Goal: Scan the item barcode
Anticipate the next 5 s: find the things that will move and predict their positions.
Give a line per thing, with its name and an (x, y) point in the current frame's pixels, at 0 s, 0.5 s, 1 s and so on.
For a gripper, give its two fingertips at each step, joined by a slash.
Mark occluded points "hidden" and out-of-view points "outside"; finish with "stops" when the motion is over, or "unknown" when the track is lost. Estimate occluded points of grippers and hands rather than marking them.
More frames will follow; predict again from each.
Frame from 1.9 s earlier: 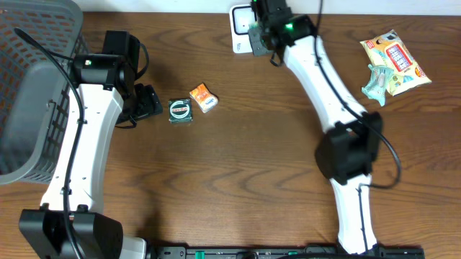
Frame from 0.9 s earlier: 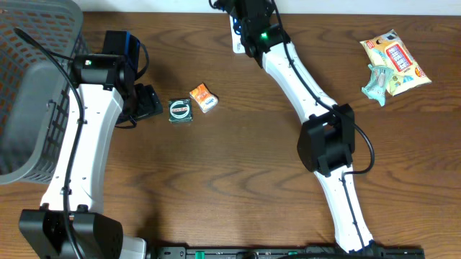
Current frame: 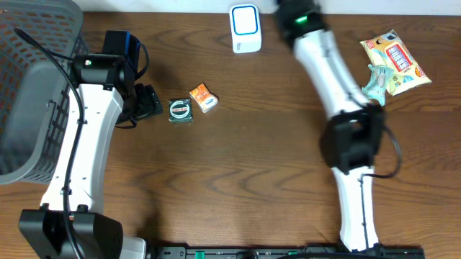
small orange packet: (204, 98) (204, 98) (204, 98) (204, 98) (204, 98) (209, 100) (232, 109) (248, 115) (251, 115) (250, 116) (247, 109)
robot's right gripper: (311, 3)/(311, 3) (408, 40)/(410, 40) (392, 52)/(428, 54) (311, 23)/(339, 25) (214, 62)/(231, 57) (193, 95)/(209, 88) (222, 109)/(228, 106) (261, 123)/(270, 116) (237, 100)/(252, 98) (241, 132)/(242, 132) (263, 117)/(265, 118)

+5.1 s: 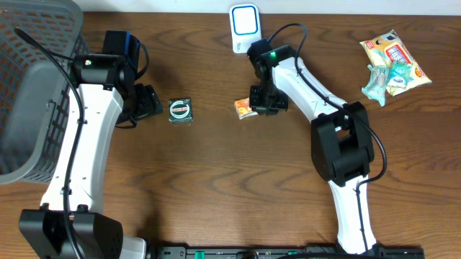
small orange packet: (246, 108) (246, 102) (246, 102) (245, 102) (254, 107) (266, 103) (273, 98) hidden hidden hidden hidden
robot's right gripper: (262, 113)/(265, 113) (256, 95)/(264, 97) (245, 94)/(264, 100) (244, 104)/(248, 105) (256, 112)/(256, 112) (270, 103)/(270, 103) (275, 100)/(275, 100) (271, 104)/(271, 104) (277, 81)/(277, 81) (261, 12)/(261, 12) (255, 13)/(255, 13)

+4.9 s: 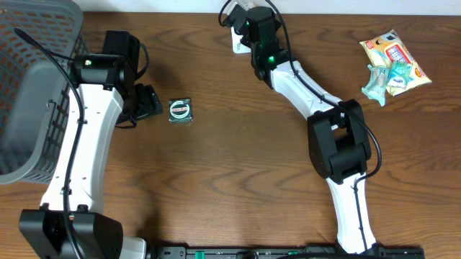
robot's right gripper: (257, 14)/(257, 14) (251, 4)/(251, 4) (253, 10)/(253, 10) (278, 7)/(278, 7) (391, 45)/(391, 45) (393, 57)/(425, 60) (359, 55)/(395, 55) (245, 60)/(270, 54) (182, 98)/(208, 92) (170, 109)/(195, 104) (189, 118)/(212, 113)

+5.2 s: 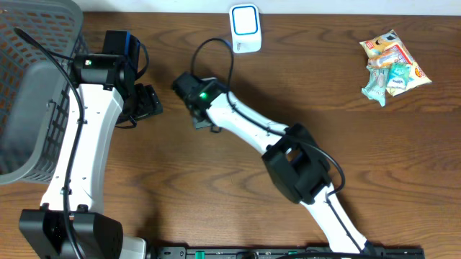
robot's right gripper: (206, 119)/(228, 115) (210, 97)/(235, 97) (199, 99)/(225, 100) (206, 115)/(227, 112) (222, 116)/(243, 113) (202, 94)/(232, 80) (211, 108)/(233, 87) (211, 116)/(228, 99) (214, 118)/(231, 100) (212, 112)/(228, 86) (212, 112)/(224, 89)

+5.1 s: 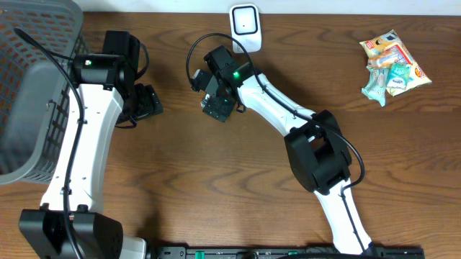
dark green packet with round white label: (212, 104) (211, 104) (209, 103) (214, 96) (230, 80) (245, 65) (252, 61) (252, 87) (265, 123) (270, 128) (269, 128)
robot's right gripper: (211, 114)/(223, 90) (213, 116)/(224, 97) (215, 114)/(224, 102) (218, 93)/(226, 85) (257, 66)/(259, 65) (257, 69)/(258, 64) (257, 70)/(258, 64) (255, 108)/(262, 101) (269, 133)/(281, 120) (266, 119)/(297, 114) (256, 116)/(283, 123)

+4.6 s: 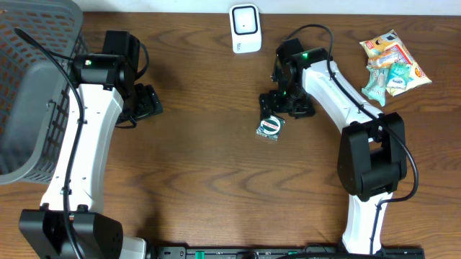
small orange packet: (383, 59) (383, 59) (383, 59) (383, 59) (383, 59) (383, 59) (383, 59) (383, 59) (383, 59) (375, 60) (365, 61)
dark green packet with round white label: (270, 127) (269, 128) (270, 129) (268, 110) (258, 48) (252, 13) hidden hidden hidden hidden (395, 74)
robot's right gripper: (261, 118)/(292, 118) (256, 119)/(283, 126) (262, 124)/(286, 132) (263, 122)/(279, 126) (247, 36)/(264, 38) (244, 3)/(261, 7) (245, 5)/(261, 8) (293, 3)/(310, 8) (393, 40)/(411, 52) (394, 55)/(424, 74) (394, 70)/(429, 97)

